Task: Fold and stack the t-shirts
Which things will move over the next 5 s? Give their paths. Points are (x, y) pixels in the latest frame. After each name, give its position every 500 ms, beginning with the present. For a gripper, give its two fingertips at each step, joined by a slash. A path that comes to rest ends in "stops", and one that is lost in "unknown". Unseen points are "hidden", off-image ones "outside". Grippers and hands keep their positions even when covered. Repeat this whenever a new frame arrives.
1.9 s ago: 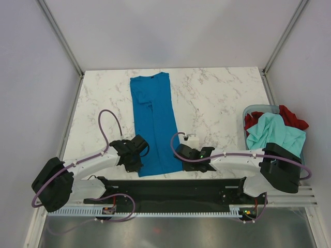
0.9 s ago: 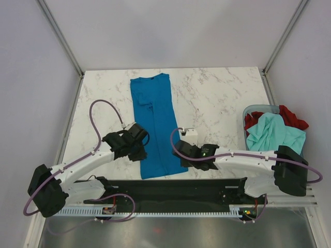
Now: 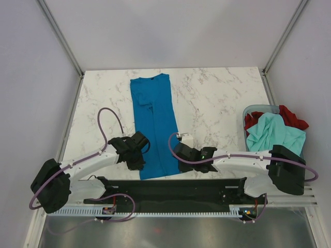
blue t-shirt: (157, 127) (157, 127) (157, 127) (157, 127) (157, 127) (158, 126) (164, 118) (167, 116) stops
robot's left gripper: (142, 168)/(142, 168) (135, 160)/(135, 160) (128, 122)/(131, 120) (128, 100)/(132, 98) (129, 95)/(131, 94) (133, 90)/(134, 89) (127, 89)/(131, 86) (139, 119)/(143, 117) (139, 146)/(144, 144) (140, 156)/(145, 154) (141, 158)/(144, 157)
robot's right gripper: (179, 167)/(179, 167) (166, 174)/(166, 174) (162, 162)/(164, 161) (172, 92)/(177, 92) (170, 88)/(174, 89) (171, 85)/(171, 85) (186, 80)/(186, 80) (191, 90)/(195, 93) (187, 139)/(192, 140) (183, 158)/(188, 159) (182, 163)/(183, 163)

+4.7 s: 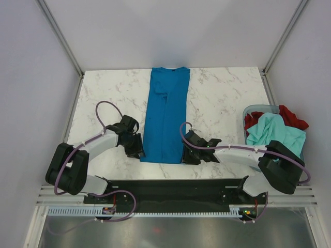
blue t-shirt: (167, 116) (168, 118) (171, 120) (172, 121) (172, 121) (172, 121) (173, 122) (173, 123) (172, 118) (172, 111) (172, 106)
robot's left gripper: (140, 157)/(145, 156) (140, 156)/(144, 155) (145, 163)/(150, 161) (150, 167)/(154, 166) (152, 168)/(152, 167) (152, 167)/(152, 167) (155, 167)/(155, 167) (155, 170)/(155, 170) (159, 154)/(159, 154) (154, 128)/(154, 128) (151, 107)/(151, 107)
robot's right gripper: (181, 162)/(186, 163) (184, 163)/(184, 163) (194, 167)/(198, 168) (196, 167)/(199, 167) (196, 166)/(199, 166) (197, 168)/(197, 168) (198, 169)/(198, 169) (200, 169)/(200, 169) (196, 153)/(196, 153) (194, 126)/(194, 126) (190, 104)/(190, 104)

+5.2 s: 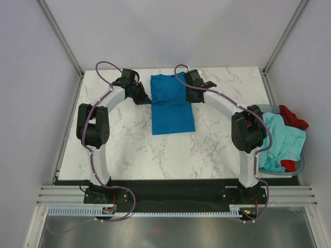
robot's left gripper: (151, 103)/(151, 103) (153, 100)/(153, 100) (147, 109)/(150, 108) (154, 127)/(155, 127) (151, 134)/(151, 134) (143, 114)/(146, 112) (146, 110)/(150, 109) (148, 107)/(151, 107) (150, 107)/(150, 107) (147, 104)/(147, 104) (143, 104)/(147, 103)
robot's right gripper: (191, 101)/(191, 101) (192, 100)/(193, 99) (193, 103)/(197, 103) (193, 124)/(198, 124) (196, 135)/(196, 135) (188, 115)/(192, 115) (185, 109)/(189, 109) (187, 108)/(190, 108) (188, 108)/(188, 108) (187, 108)/(187, 108) (187, 105)/(191, 105)

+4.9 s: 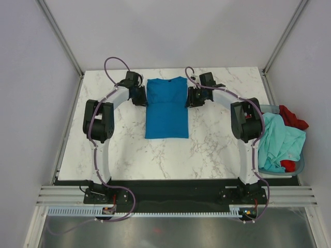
blue t-shirt: (167, 109) (167, 109) (167, 109) (167, 109) (167, 109) (167, 109) (167, 109) (167, 109) (167, 110) (169, 117) (172, 125)
robot's left gripper: (146, 105)/(148, 105) (144, 106)/(148, 104) (147, 125)/(151, 124) (144, 126)/(150, 124) (143, 141)/(150, 138) (143, 139)/(148, 137) (142, 139)/(147, 136) (143, 139)/(148, 135) (146, 137)/(146, 137) (148, 146)/(148, 146) (151, 156)/(151, 156)
robot's right gripper: (186, 106)/(190, 106) (188, 106)/(189, 106) (184, 110)/(185, 110) (185, 105)/(191, 106) (192, 132)/(198, 135) (187, 137)/(192, 141) (187, 139)/(189, 140) (186, 137)/(189, 139) (187, 137)/(187, 137) (193, 145)/(193, 145) (197, 154)/(199, 155)

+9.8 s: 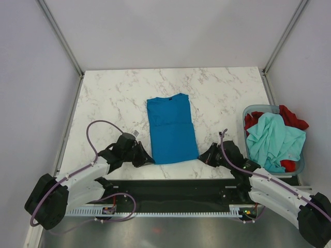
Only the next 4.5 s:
blue t-shirt: (172, 130) (171, 123) (171, 115) (170, 109) (168, 106) (168, 105) (167, 105) (166, 103) stops
robot's left gripper: (154, 161)/(154, 161) (156, 143)/(156, 143) (150, 111)/(150, 111) (148, 96)/(148, 96) (146, 91)/(146, 91) (140, 92)/(144, 88) (152, 96)/(154, 95) (150, 94)/(153, 92) (144, 91)/(147, 88) (152, 109)/(156, 107)
robot's right gripper: (198, 158)/(198, 158) (193, 139)/(193, 139) (194, 107)/(194, 107) (188, 90)/(188, 90) (183, 87)/(183, 87) (182, 85)/(189, 87) (184, 93)/(190, 94) (184, 95)/(184, 95) (185, 94)/(188, 96) (181, 100)/(186, 101)

